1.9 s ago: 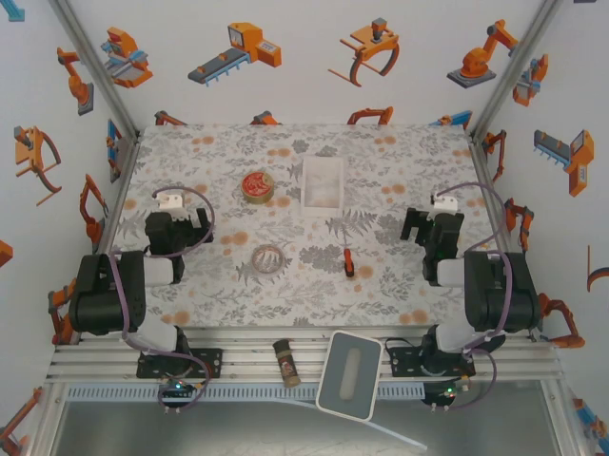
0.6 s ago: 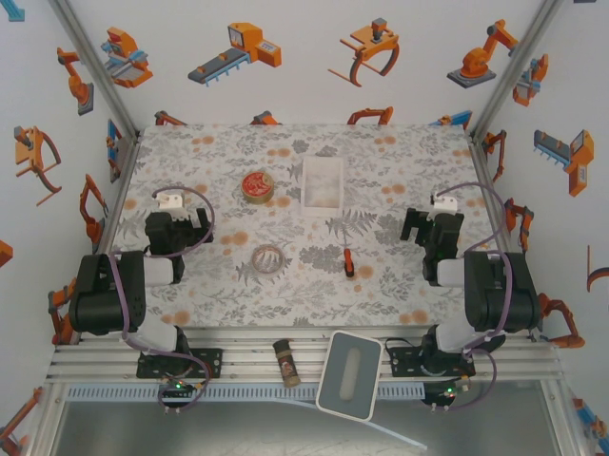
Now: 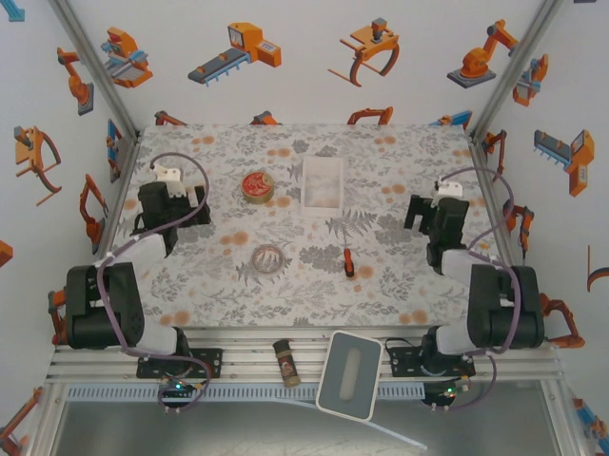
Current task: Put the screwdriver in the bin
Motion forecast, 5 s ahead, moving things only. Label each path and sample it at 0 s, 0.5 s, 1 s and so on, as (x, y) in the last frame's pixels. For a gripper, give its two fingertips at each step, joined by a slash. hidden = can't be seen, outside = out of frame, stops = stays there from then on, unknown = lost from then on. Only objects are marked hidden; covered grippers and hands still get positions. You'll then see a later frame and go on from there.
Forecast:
left gripper: (162, 191)/(199, 187) (157, 164)/(197, 162) (161, 167)/(202, 169) (166, 170)/(206, 173) (171, 173)/(211, 177) (175, 175)/(215, 180) stops
right gripper: (413, 199)/(461, 207) (407, 199)/(441, 216) (365, 248)/(402, 250) (358, 255)/(387, 256) (350, 262)/(373, 261) (344, 268)/(362, 266) (349, 269)/(361, 267) (355, 267)/(365, 266) (354, 247)/(363, 245) (335, 215)/(344, 213) (324, 203)/(334, 200)

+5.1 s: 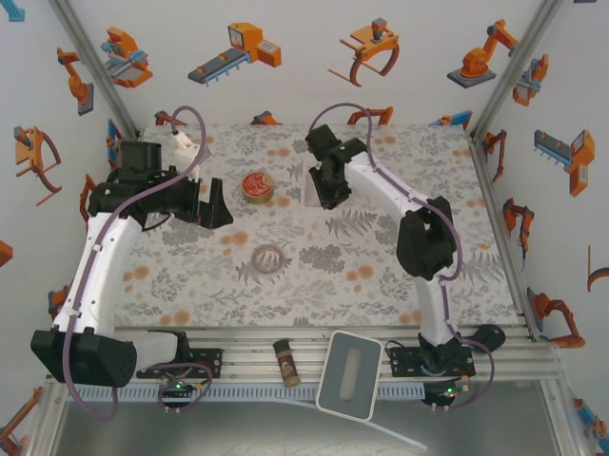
left gripper: (176, 174)/(216, 179) (176, 171)/(217, 176) (177, 170)/(218, 175) (177, 170)/(218, 175) (177, 170)/(218, 175) (177, 170)/(218, 175) (177, 170)/(218, 175) (176, 169)/(217, 174) (174, 167)/(215, 171) (176, 178)/(216, 181) (167, 190)/(204, 189)
right gripper: (324, 202)/(334, 199) (323, 199)/(332, 197) (321, 200)/(330, 197) (323, 202)/(332, 198) (322, 201)/(332, 197) (320, 202)/(331, 197) (318, 203)/(335, 196) (319, 200)/(342, 191) (327, 181)/(360, 172) (345, 203)/(386, 195) (391, 203)/(443, 202)

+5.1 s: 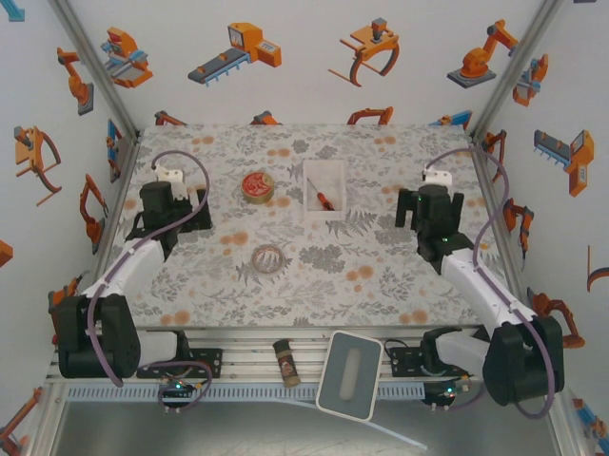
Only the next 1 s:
left gripper: (165, 193)/(201, 190) (158, 204)/(192, 195) (151, 211)/(184, 200)
right gripper: (402, 201)/(456, 202) (412, 210)/(462, 218) (412, 216)/(460, 224)

